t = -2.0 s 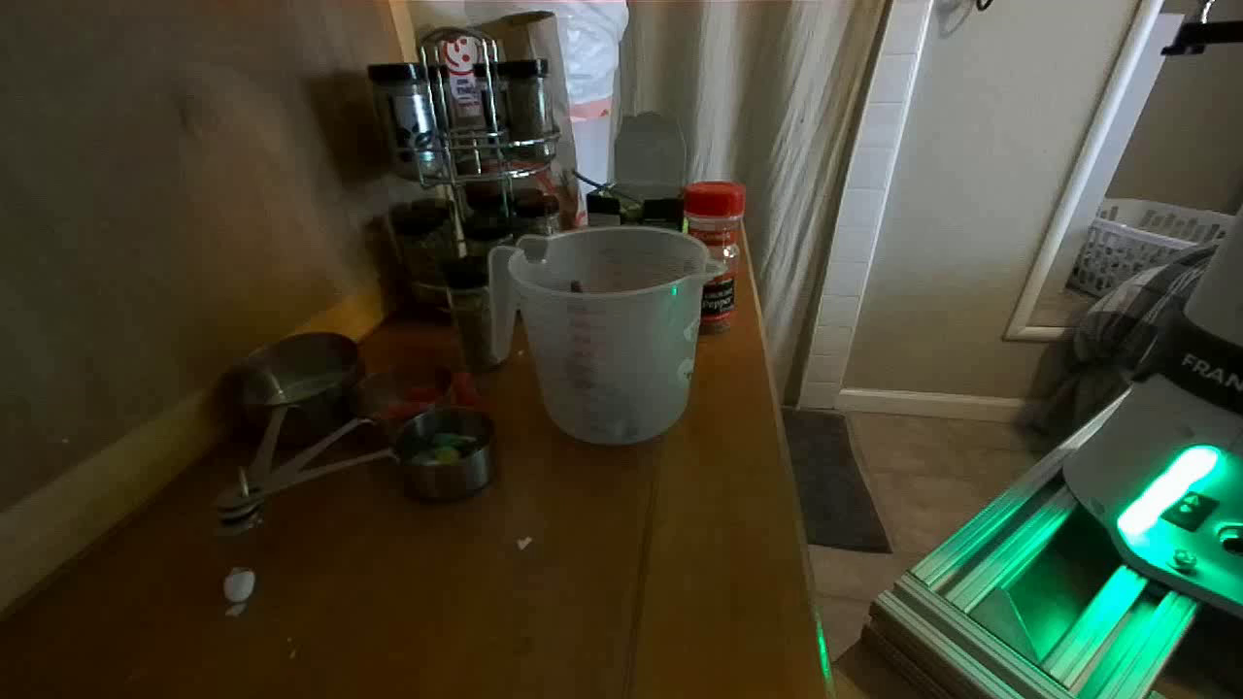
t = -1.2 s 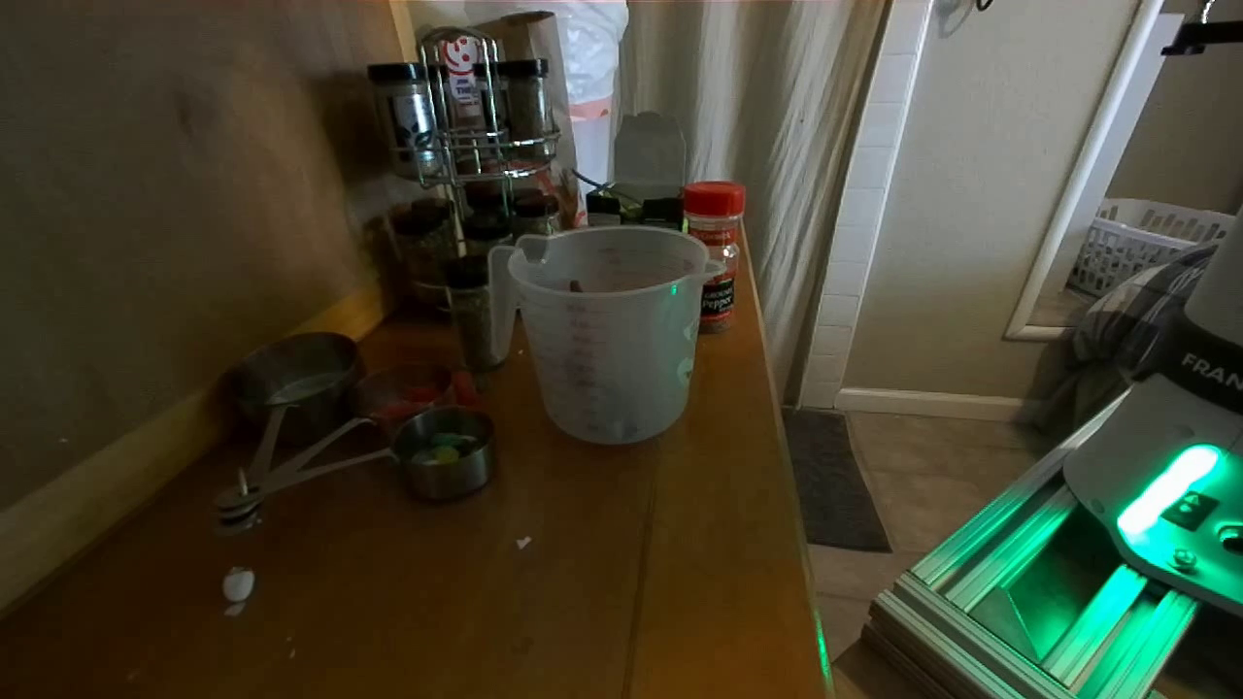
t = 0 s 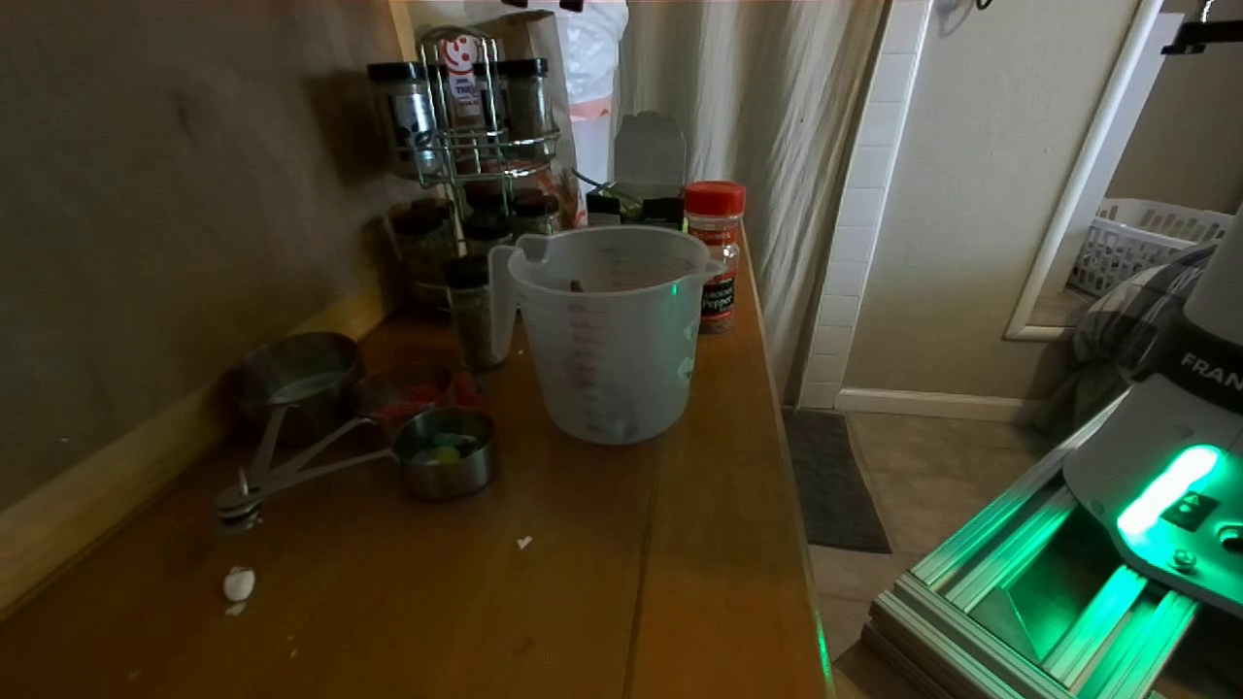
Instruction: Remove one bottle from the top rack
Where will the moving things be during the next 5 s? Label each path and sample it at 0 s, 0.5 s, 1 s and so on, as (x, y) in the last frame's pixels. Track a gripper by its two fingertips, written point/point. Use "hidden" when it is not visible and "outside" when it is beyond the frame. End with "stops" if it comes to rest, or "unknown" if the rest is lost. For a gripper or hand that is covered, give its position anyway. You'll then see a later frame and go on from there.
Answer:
black-capped jar of green herbs: (526, 109) (526, 109) (526, 109) (526, 109) (527, 99) (540, 50) (600, 97) (626, 135) (619, 173) (623, 213) (610, 225)
gripper: (569, 9)/(517, 6) (569, 56)/(526, 62) (555, 78)/(516, 85) (539, 83)/(504, 90) (535, 85)/(510, 90) (541, 12)/(511, 9) (619, 43)/(586, 38) (642, 128)/(604, 122) (639, 148)/(603, 145) (639, 185)/(607, 187) (620, 187)/(588, 191)

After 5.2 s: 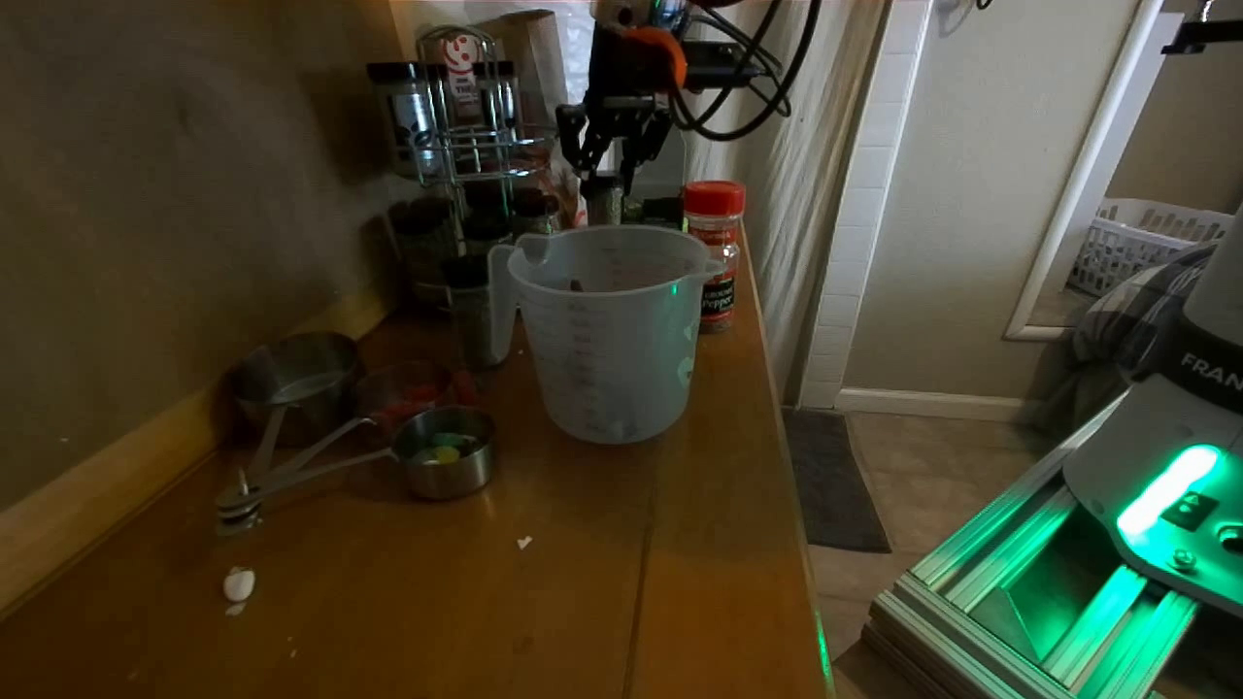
gripper: (619, 193)/(587, 198) (626, 211)/(595, 217) (628, 204)/(581, 213) (632, 162)/(571, 161) (651, 94)/(602, 86) (625, 36)/(596, 3) (610, 30)/outside (563, 5)/outside (543, 26)/(519, 17) (525, 47)/(502, 41) (510, 53)/(485, 47)

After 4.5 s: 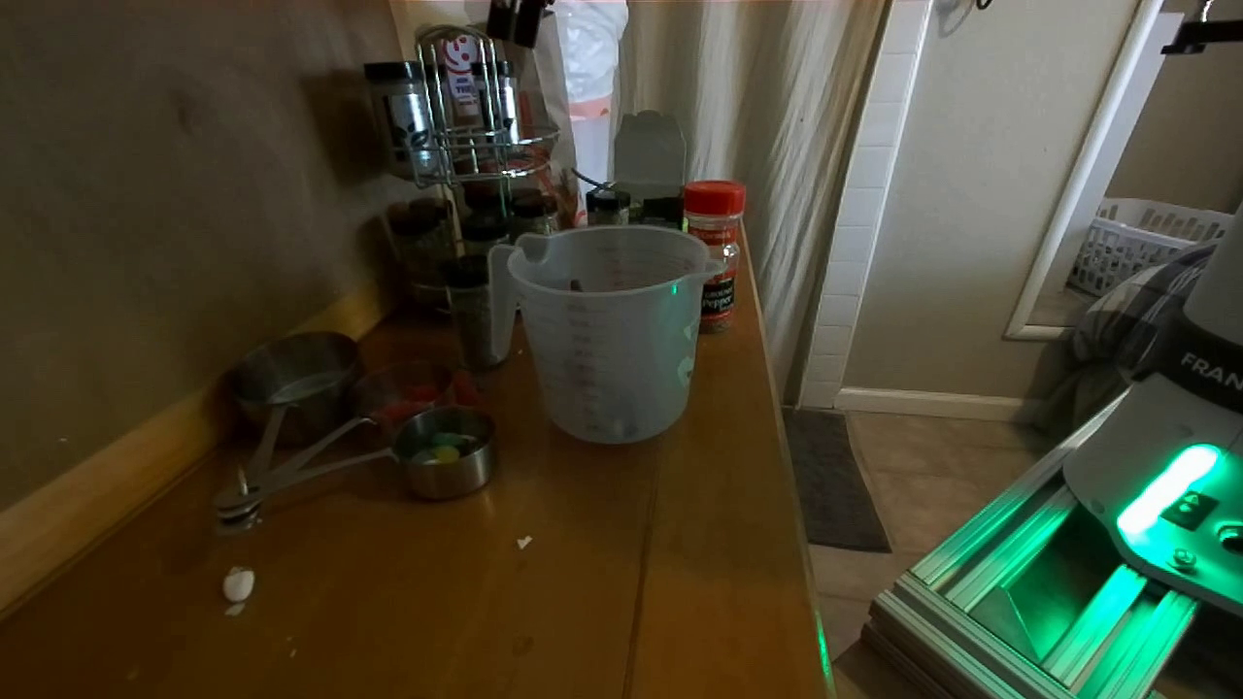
black-capped clear jar with dark label: (497, 107) (497, 107) (499, 106) (501, 104) (504, 98) (517, 65) (588, 52) (645, 143) (661, 195) (661, 219) (660, 238)
gripper: (524, 47)/(501, 41) (510, 54)/(485, 48) (514, 73)/(490, 71) (514, 80)/(491, 79) (509, 84)/(491, 84) (517, 38)/(500, 36) (591, 23)/(574, 19) (651, 121)/(634, 121) (671, 163)/(653, 167) (668, 185)/(648, 189) (669, 203)/(649, 209)

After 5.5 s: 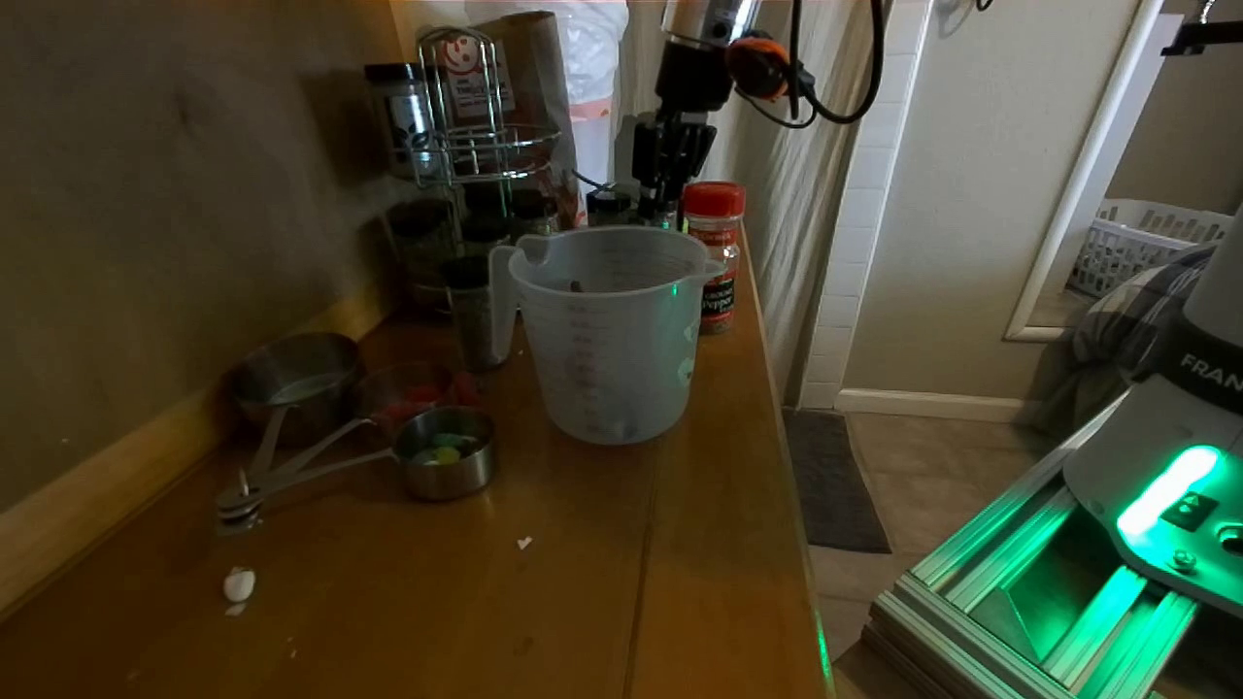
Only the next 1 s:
gripper: (666, 211)/(647, 217) (670, 204)/(639, 212) (655, 122)/(619, 126)

